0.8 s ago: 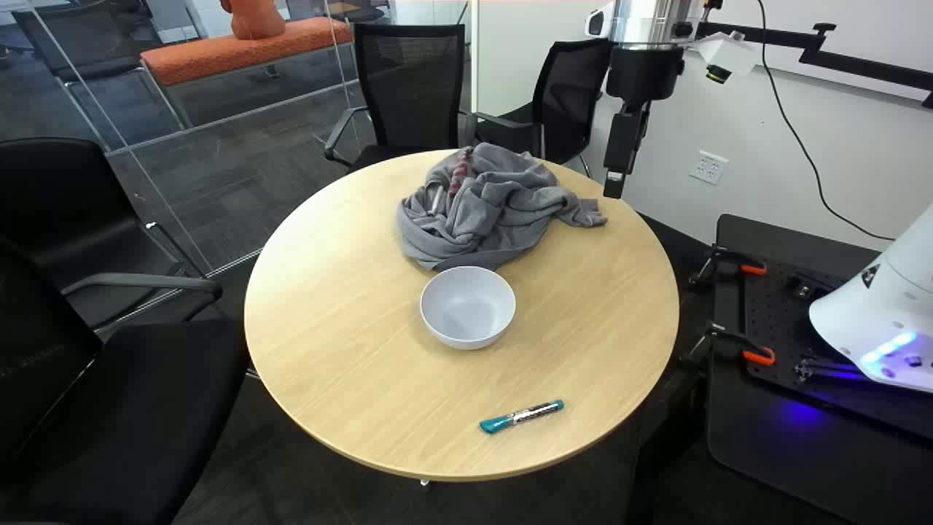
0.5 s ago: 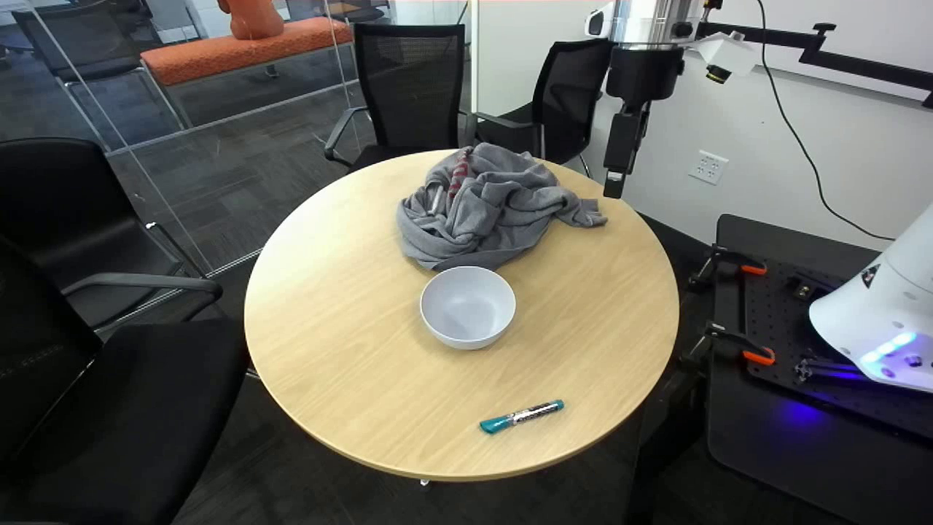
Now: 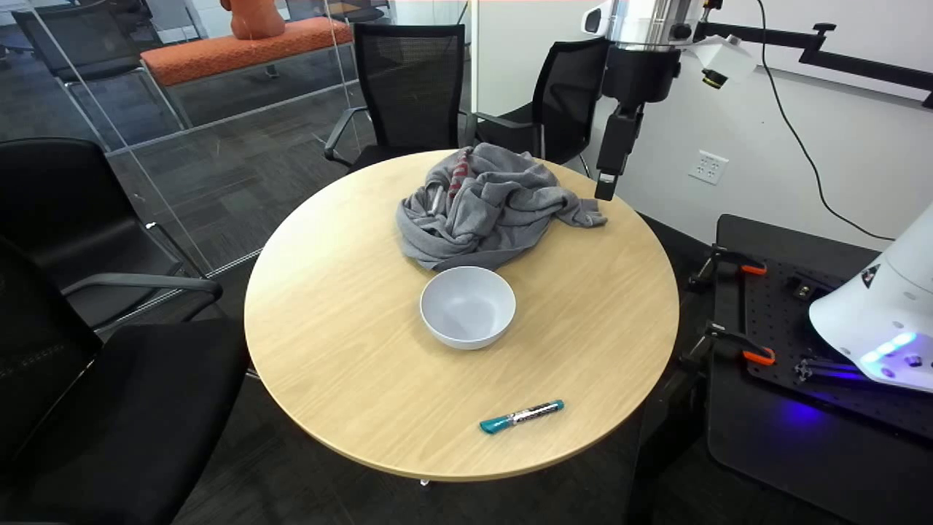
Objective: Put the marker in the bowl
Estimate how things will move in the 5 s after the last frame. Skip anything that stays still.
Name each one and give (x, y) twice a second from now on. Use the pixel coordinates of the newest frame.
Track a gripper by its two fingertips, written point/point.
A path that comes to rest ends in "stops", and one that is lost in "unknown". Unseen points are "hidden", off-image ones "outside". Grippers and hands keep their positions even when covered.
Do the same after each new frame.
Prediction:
gripper: (612, 174)/(602, 197) (591, 204)/(590, 239) (591, 251)/(607, 300) (573, 296)/(597, 352) (542, 328)/(567, 385) (535, 343)/(558, 399) (538, 347)/(562, 404) (535, 359)/(563, 414) (523, 374)/(551, 429) (517, 386)/(543, 442) (513, 394)/(537, 447)

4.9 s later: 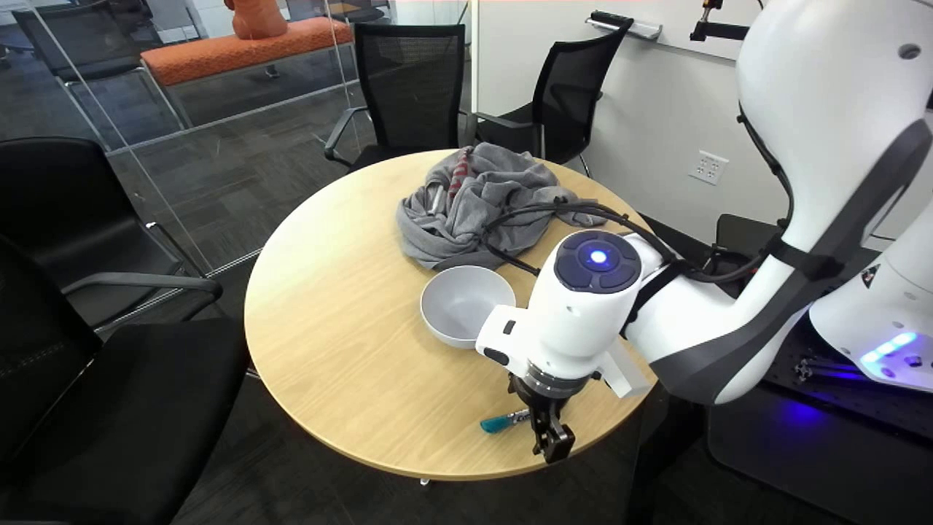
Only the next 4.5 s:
teal marker: (522, 416) (520, 417) (518, 418) (514, 414) (489, 353) (469, 304) stops
gripper: (514, 392)/(538, 446) (514, 406)/(530, 443) (518, 421)/(522, 432) (508, 411)/(512, 422) (479, 357)/(481, 367) (462, 292)/(462, 301) (459, 283)/(459, 292) (456, 293)/(457, 306) (458, 278)/(462, 318) (499, 277)/(509, 331)

